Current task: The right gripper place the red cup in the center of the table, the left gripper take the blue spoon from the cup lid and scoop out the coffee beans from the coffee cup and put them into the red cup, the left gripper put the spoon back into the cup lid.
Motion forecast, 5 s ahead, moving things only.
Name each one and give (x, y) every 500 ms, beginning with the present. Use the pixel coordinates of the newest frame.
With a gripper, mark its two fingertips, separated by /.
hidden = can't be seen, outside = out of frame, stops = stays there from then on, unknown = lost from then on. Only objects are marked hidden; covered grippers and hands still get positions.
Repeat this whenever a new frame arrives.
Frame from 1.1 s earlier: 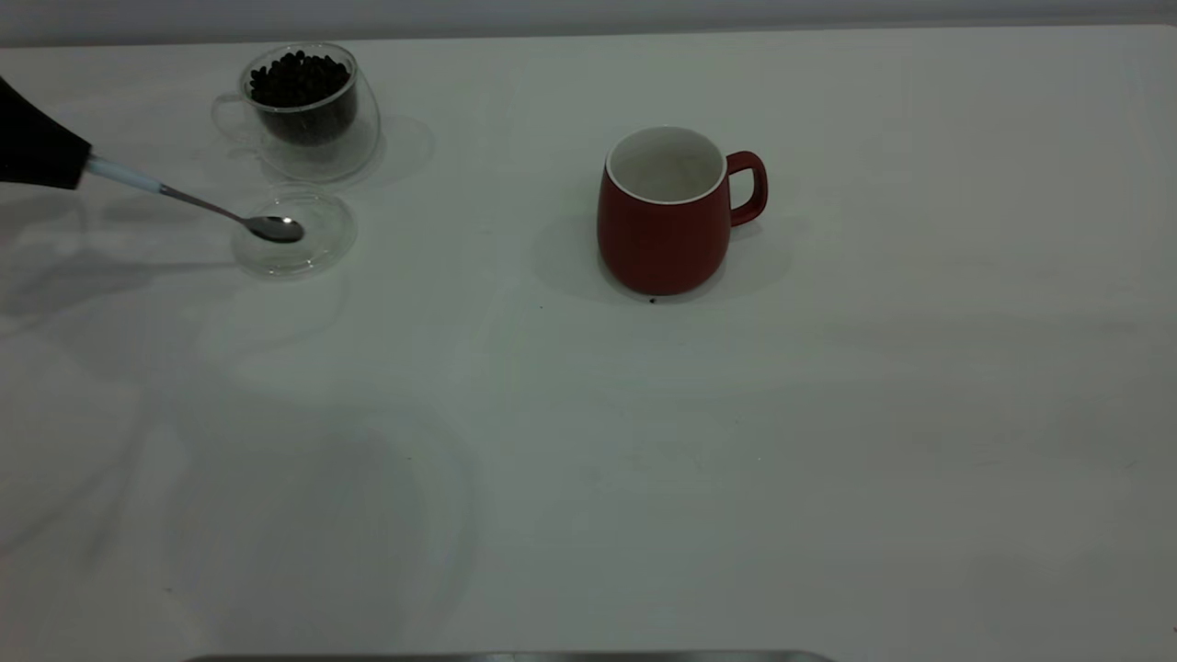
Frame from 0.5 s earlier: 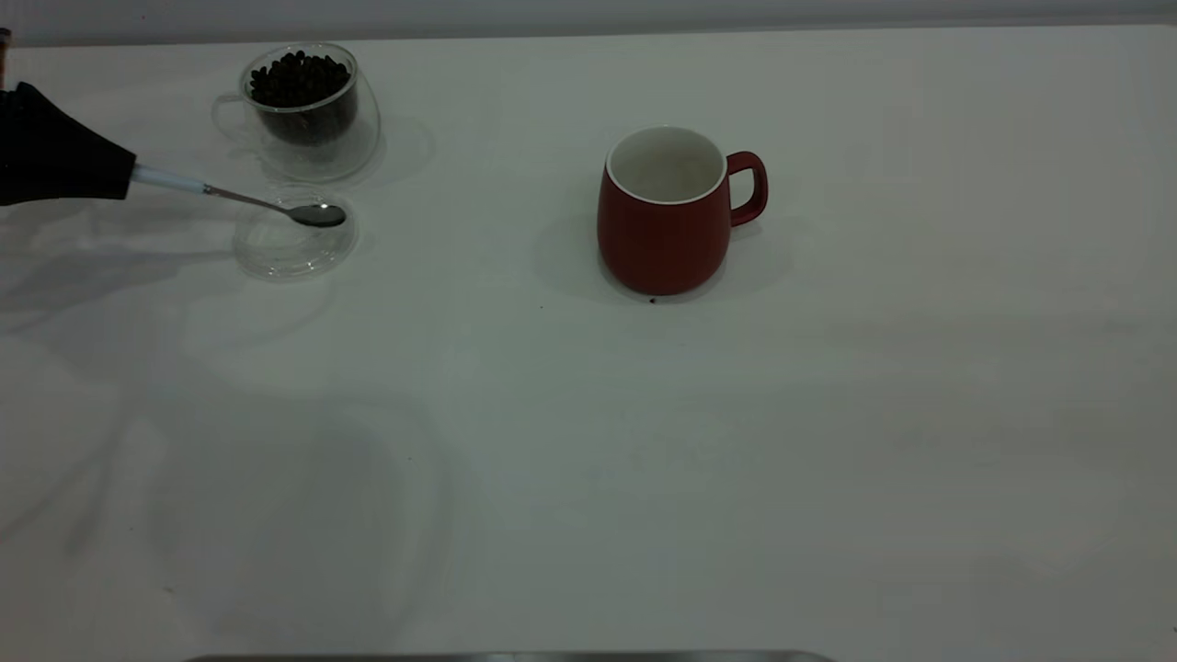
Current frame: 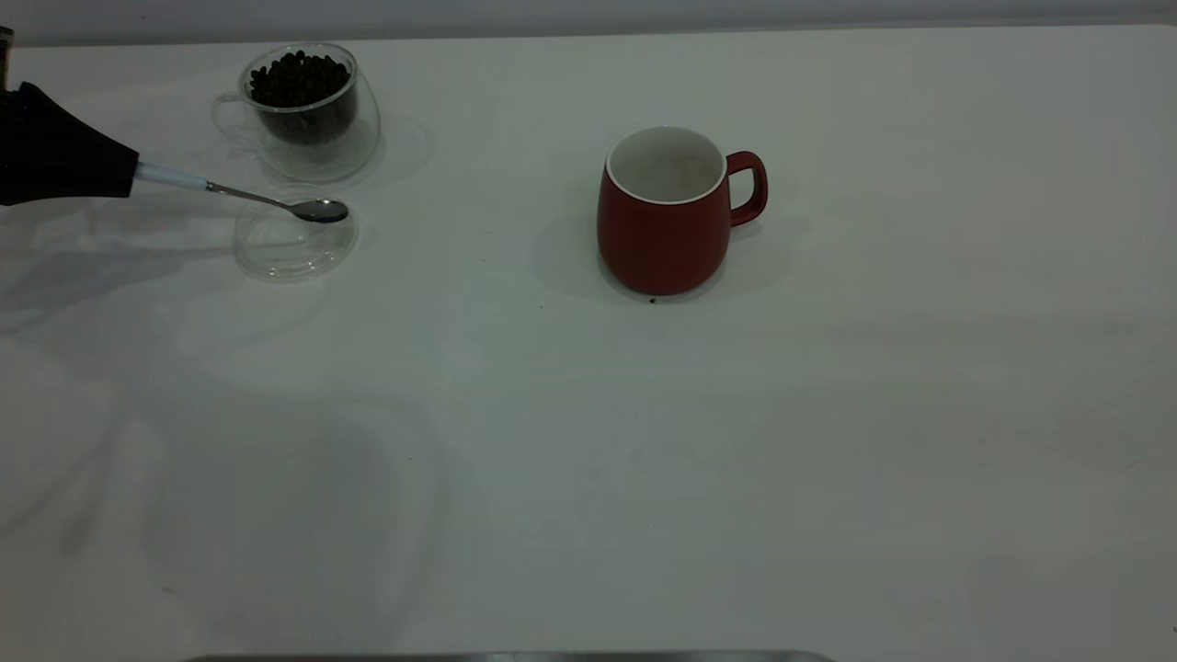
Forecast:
blue-handled metal spoon: (237, 193) (203, 206) (223, 208) (244, 210) (259, 213) (260, 218) stops
robot's left gripper: (118, 184)/(121, 171) (82, 195)/(85, 182) (134, 188)/(138, 176) (153, 198)/(159, 183) (143, 221)/(161, 184) (96, 204)/(123, 166) outside outside outside outside outside

